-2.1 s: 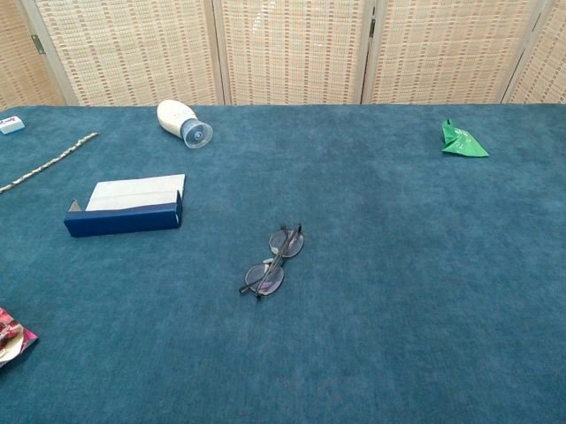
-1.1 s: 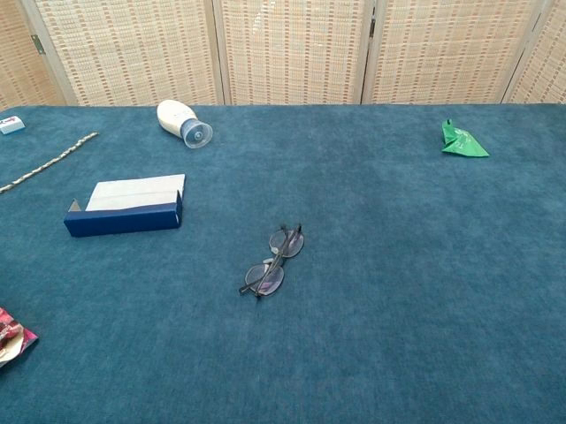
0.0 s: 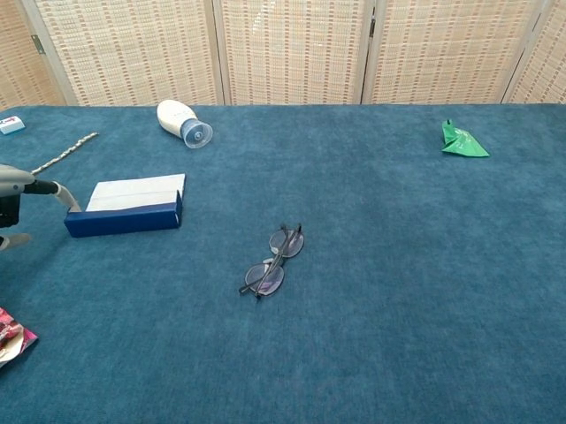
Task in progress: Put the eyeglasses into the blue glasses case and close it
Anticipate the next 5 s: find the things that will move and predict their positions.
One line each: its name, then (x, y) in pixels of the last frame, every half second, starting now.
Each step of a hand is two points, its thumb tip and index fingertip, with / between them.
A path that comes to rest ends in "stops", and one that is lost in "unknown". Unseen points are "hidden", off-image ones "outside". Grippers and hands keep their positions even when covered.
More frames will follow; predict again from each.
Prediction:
blue glasses case: (127, 208) (126, 212) (123, 227) (121, 240) (103, 244) (73, 249) (47, 260) (47, 260) (61, 259) (90, 248) (108, 229)
silver robot hand: (29, 238)/(76, 208) (41, 246)/(82, 215) (61, 257)/(103, 228) (110, 239)/(155, 215) (118, 226)/(157, 207) (95, 218)/(126, 204) (17, 204)/(48, 192) (0, 246)/(35, 228) (37, 264)/(78, 249) (83, 236)/(111, 228) (102, 210)/(133, 197)

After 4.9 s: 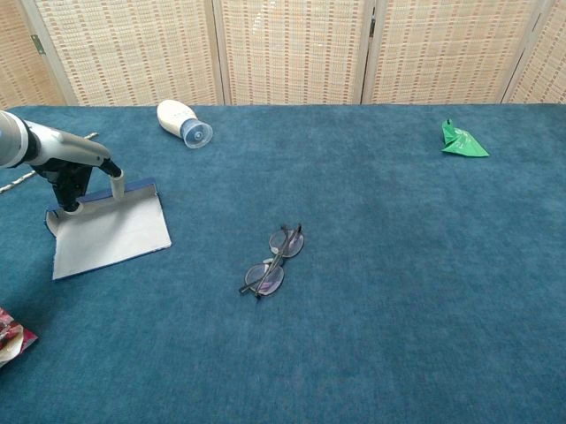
dark-framed eyeglasses: (274, 261) (274, 261) (274, 261) (274, 261) (274, 261) (240, 260) (226, 260) stops
silver robot hand: (91, 208)/(119, 199) (144, 216)/(193, 192) (223, 261)/(275, 237) (251, 254)/(292, 237) (248, 258)/(288, 238) (178, 256)/(214, 243) (168, 248)/(198, 233) (200, 251)/(219, 235) (216, 256)/(226, 245) (221, 256)/(227, 249) (223, 254)/(227, 250)

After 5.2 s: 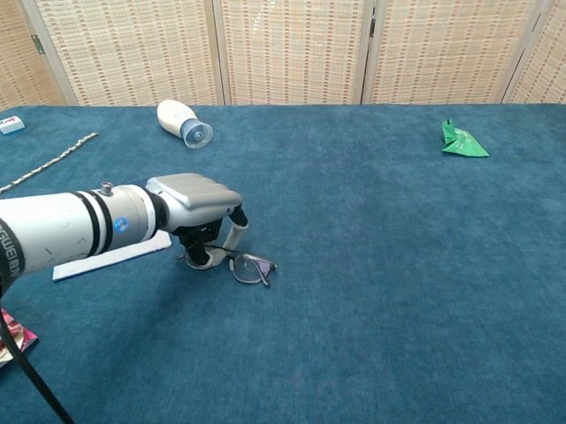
dark-framed eyeglasses: (227, 262) (183, 242) (130, 221) (114, 228) (117, 227) (115, 227) (112, 226) (112, 226) (110, 221) (107, 216) (107, 216)
silver robot hand: (224, 254)/(226, 250) (180, 233)/(183, 229) (128, 212)/(131, 207) (114, 218)/(120, 210) (122, 209)/(147, 181) (153, 222)/(187, 180) (150, 223)/(187, 180) (136, 224)/(171, 180) (124, 212)/(157, 170) (113, 206)/(145, 165) (113, 214)/(145, 172)

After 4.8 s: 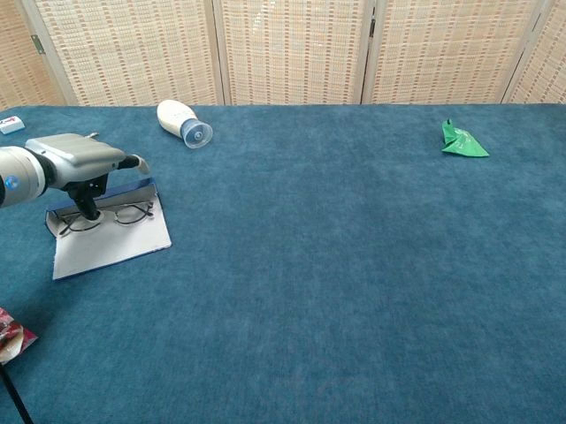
blue glasses case: (108, 229) (108, 229) (107, 228) (107, 228) (107, 228) (107, 228) (107, 228) (107, 228) (107, 226) (108, 219) (111, 208)
dark-framed eyeglasses: (107, 216) (107, 216) (103, 210) (103, 210) (103, 210) (103, 210) (103, 210) (103, 210) (103, 209) (107, 204) (110, 201)
silver robot hand: (113, 215)/(147, 172) (114, 213)/(142, 172) (107, 204)/(135, 164) (117, 205)/(151, 161) (120, 231)/(161, 185) (101, 262)/(147, 210) (83, 273)/(128, 217) (82, 275)/(122, 222) (83, 275)/(123, 221) (79, 265)/(116, 209) (82, 242)/(112, 196)

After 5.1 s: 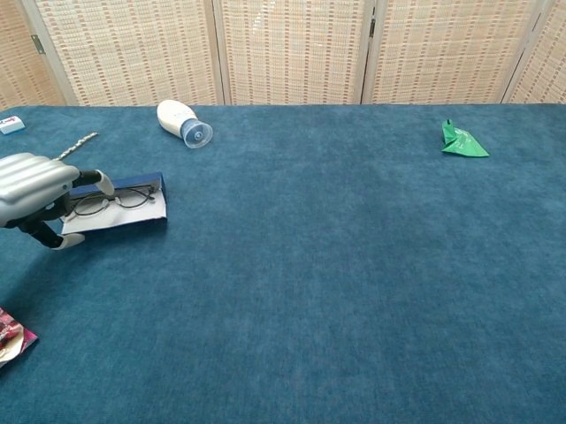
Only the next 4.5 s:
blue glasses case: (111, 206) (111, 206) (107, 211) (99, 223) (98, 215) stops
dark-framed eyeglasses: (111, 201) (111, 201) (107, 208) (99, 223) hidden hidden hidden hidden hidden hidden
silver robot hand: (83, 238)/(111, 193) (93, 232)/(99, 216) (88, 228)/(88, 219) (69, 225)/(70, 216) (77, 197)/(77, 190) (81, 190)/(91, 174) (83, 182)/(109, 153) (91, 213)/(121, 178) (98, 220)/(120, 190) (94, 207)/(116, 160)

